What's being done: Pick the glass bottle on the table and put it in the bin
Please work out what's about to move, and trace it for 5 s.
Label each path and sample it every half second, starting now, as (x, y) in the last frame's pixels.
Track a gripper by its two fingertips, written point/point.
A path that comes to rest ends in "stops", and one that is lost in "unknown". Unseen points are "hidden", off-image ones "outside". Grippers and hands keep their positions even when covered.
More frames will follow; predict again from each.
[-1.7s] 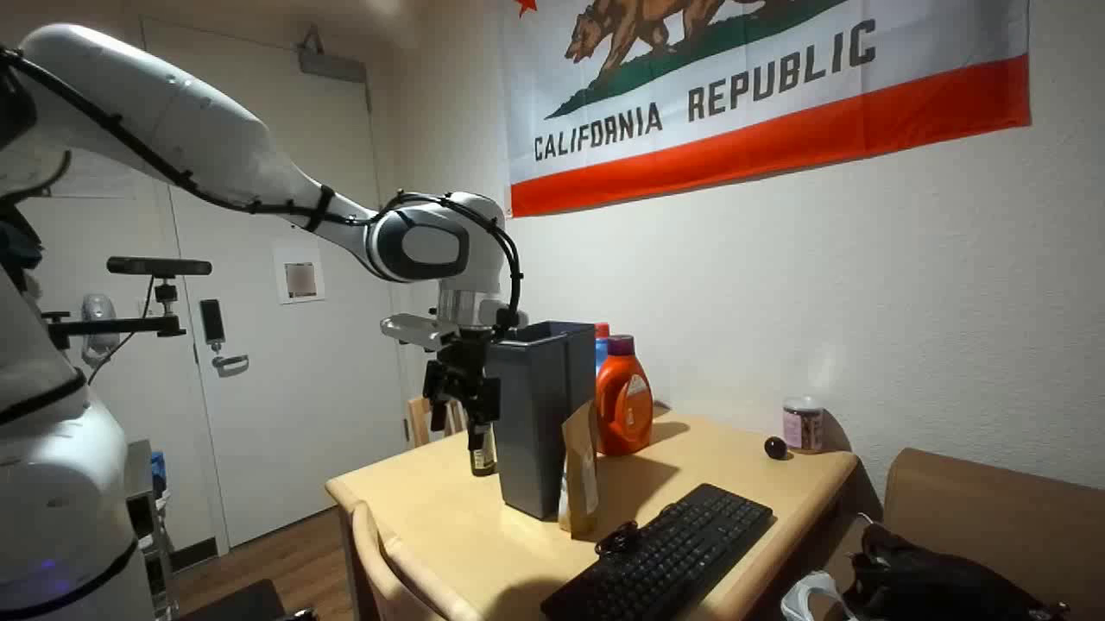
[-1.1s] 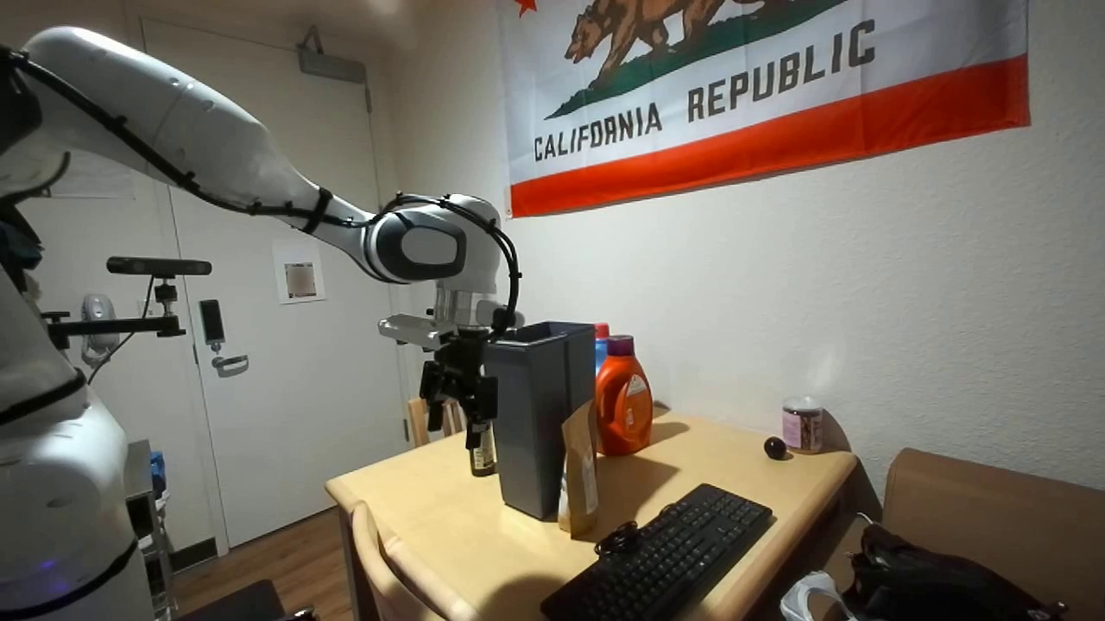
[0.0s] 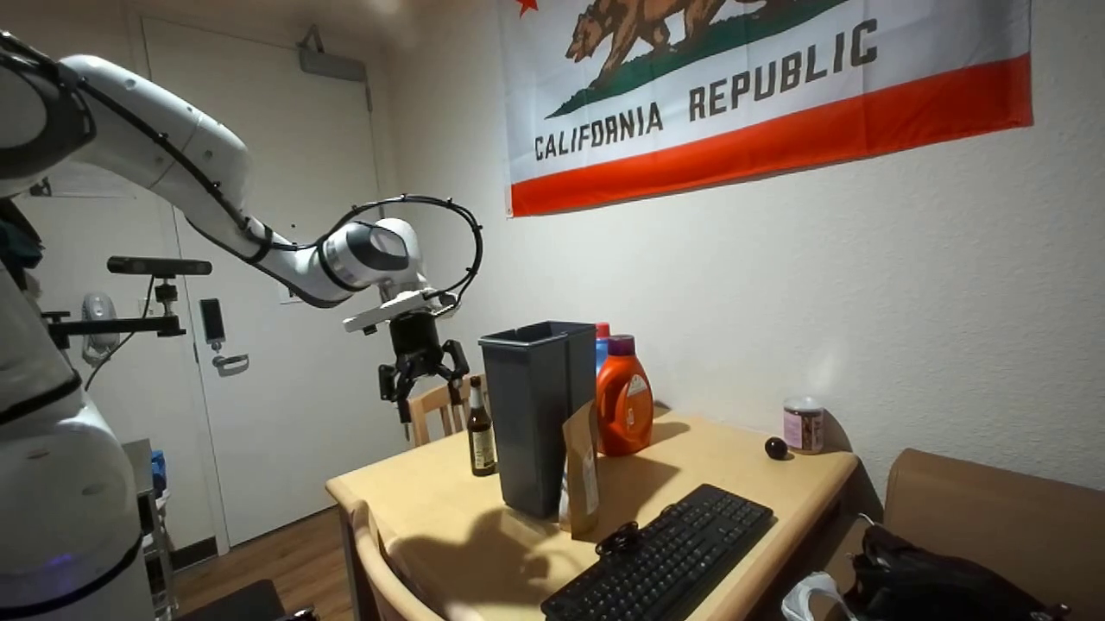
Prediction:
gripper: (456, 405)/(409, 421) (461, 388)/(414, 414) (454, 390)/(409, 414) (446, 407)/(403, 422) (443, 414)/(400, 426) (445, 405)/(410, 415) (453, 394)/(429, 401) (446, 394)/(430, 398) (442, 396)/(434, 397) (451, 384)/(447, 380) (456, 388)/(454, 382)

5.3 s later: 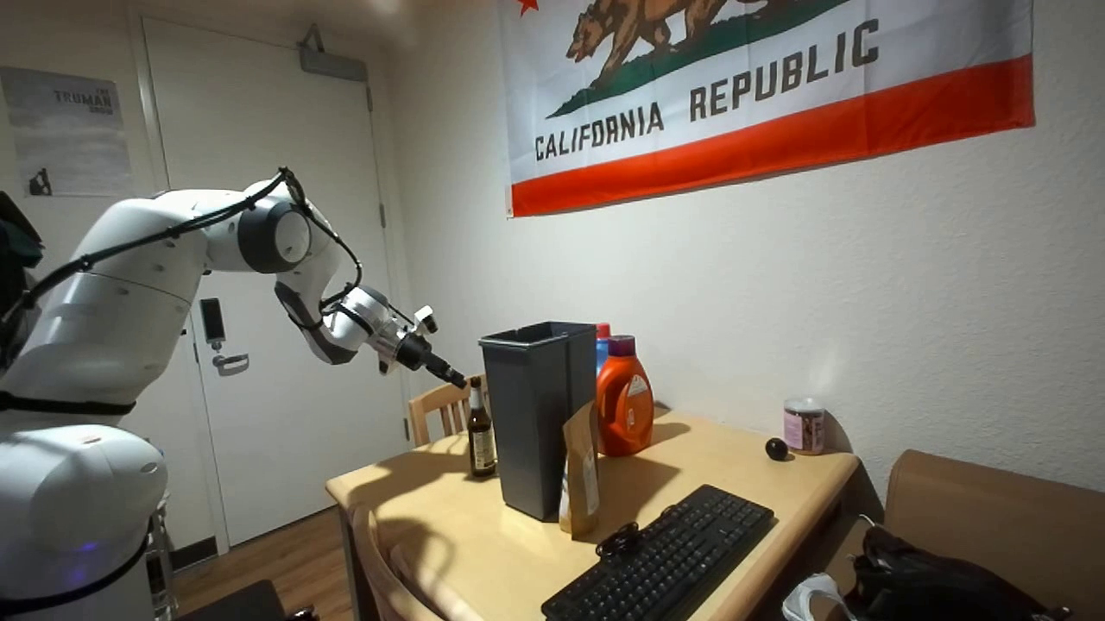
gripper: (463, 386)/(461, 381) (465, 392)/(463, 386) (465, 401)/(463, 398) (473, 401)/(472, 403) (486, 401)/(486, 402) (489, 399)/(489, 400) (488, 397)/(488, 397) (489, 396)/(489, 396) (489, 393)/(489, 394) (486, 388)/(485, 391) (476, 386)/(475, 390)

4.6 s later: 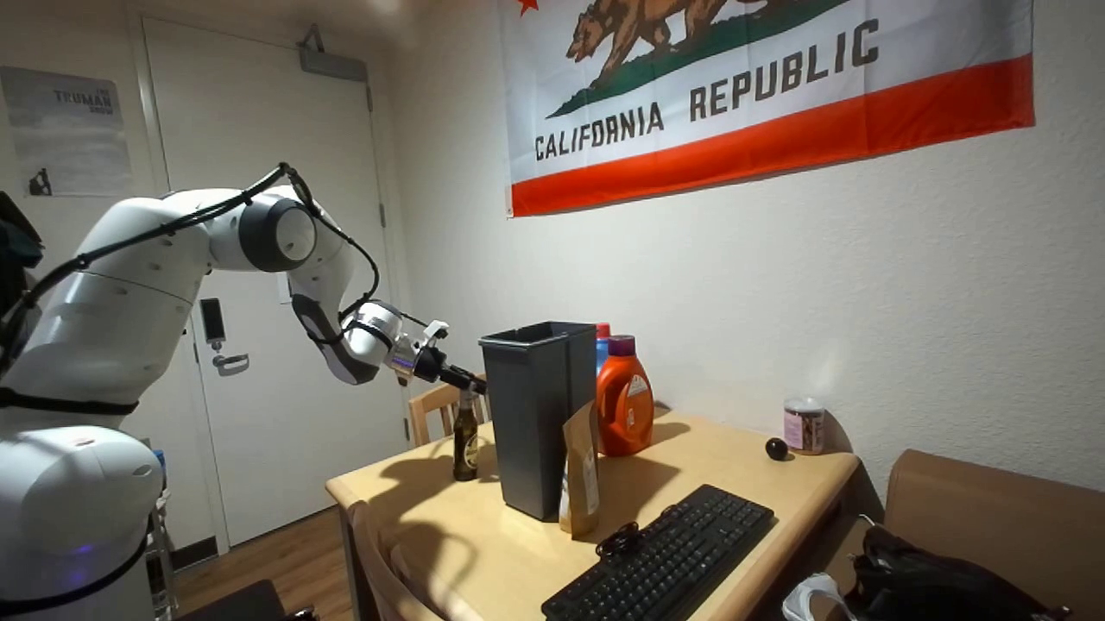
glass beer bottle: (464, 438) (463, 438) (461, 438) (461, 440) (461, 441) (462, 433) (463, 422) (464, 411) (463, 388) (461, 364) (461, 336)
gripper: (485, 387)/(484, 391) (471, 387)/(470, 391) (453, 393)/(452, 396) (456, 398)/(454, 400) (465, 403)/(464, 404) (467, 404)/(466, 405) (468, 394)/(466, 395) (467, 373)/(465, 375) (467, 357)/(464, 359) (462, 327)/(459, 330) (458, 299)/(455, 301)

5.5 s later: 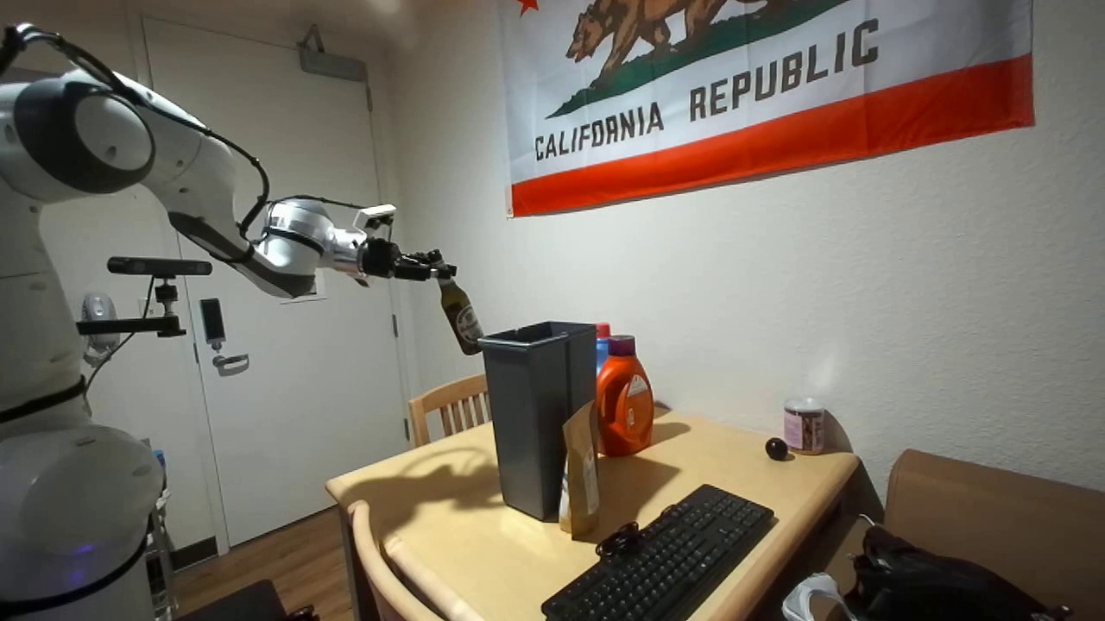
glass beer bottle: (459, 312) (461, 293) (458, 274) (455, 256) (467, 257) (488, 270) (502, 282) (511, 293) (520, 304) stops
gripper: (454, 272)/(450, 275) (453, 252)/(449, 255) (449, 238)/(444, 241) (444, 209)/(438, 212) (459, 211)/(451, 215) (480, 220)/(472, 224) (496, 243)/(489, 247) (508, 258)/(501, 262) stops

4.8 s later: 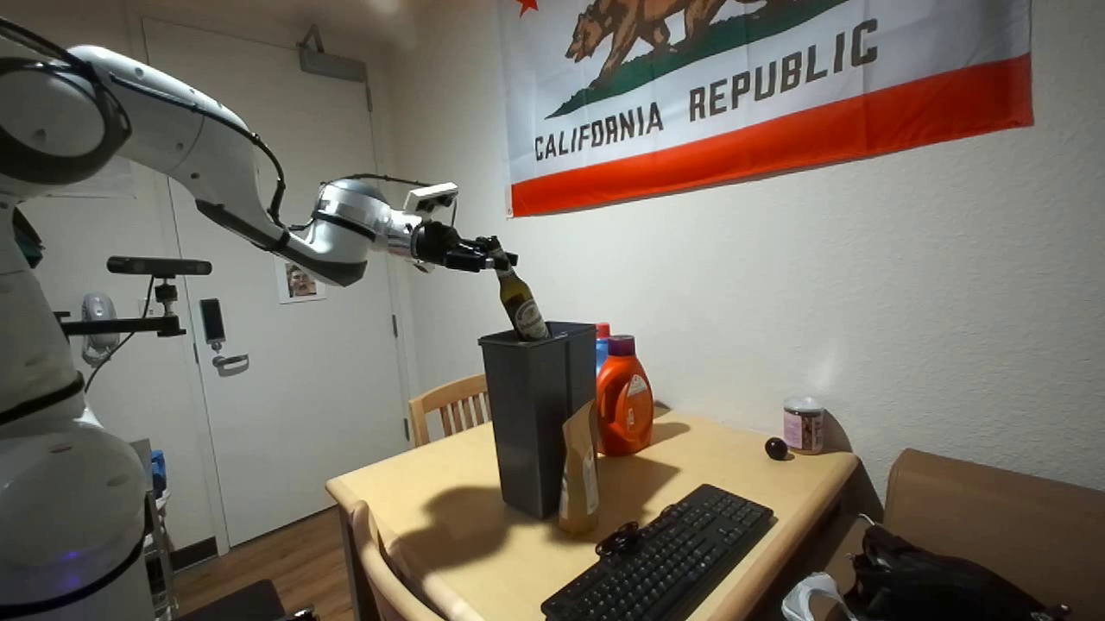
glass beer bottle: (520, 304) (518, 297) (522, 296) (526, 300) (529, 322) (530, 344) (531, 356) (532, 362) hidden hidden hidden
gripper: (515, 262)/(509, 267) (513, 256)/(507, 261) (512, 241)/(507, 246) (523, 259)/(518, 263) (531, 280)/(526, 283) (533, 311)/(529, 314) (538, 316)/(533, 319) (540, 331)/(534, 335) (541, 338)/(535, 341) (544, 345)/(538, 348) (546, 349)/(540, 352)

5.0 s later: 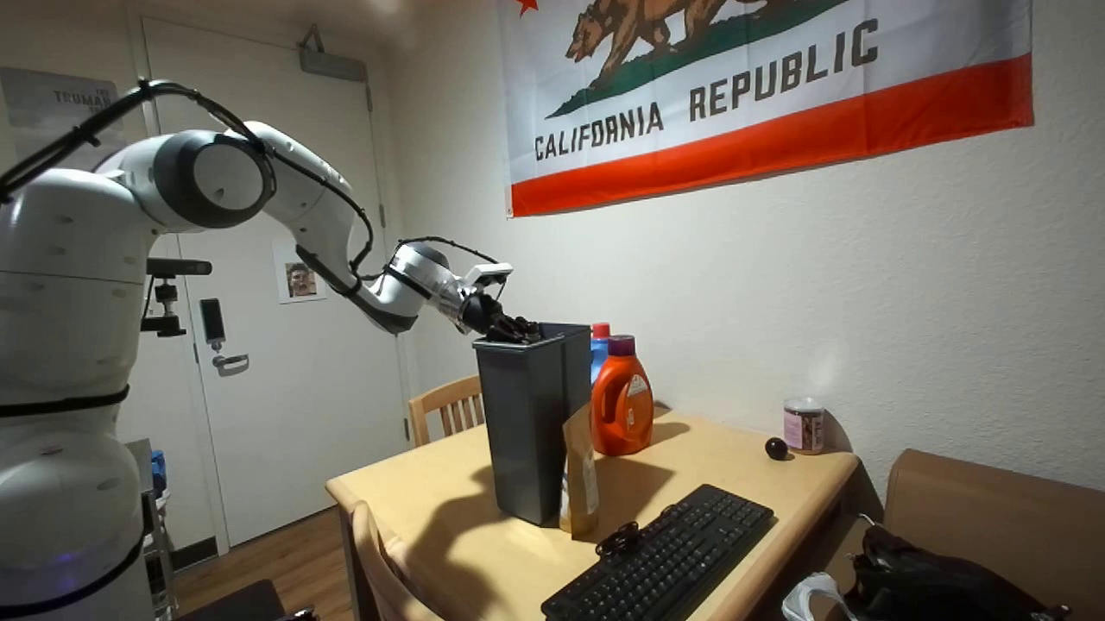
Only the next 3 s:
gripper: (546, 349)/(540, 352) (546, 350)/(540, 353) (546, 346)/(532, 354) (541, 330)/(525, 338) (508, 276)/(492, 285) (470, 264)/(442, 272) (462, 293)/(420, 303)

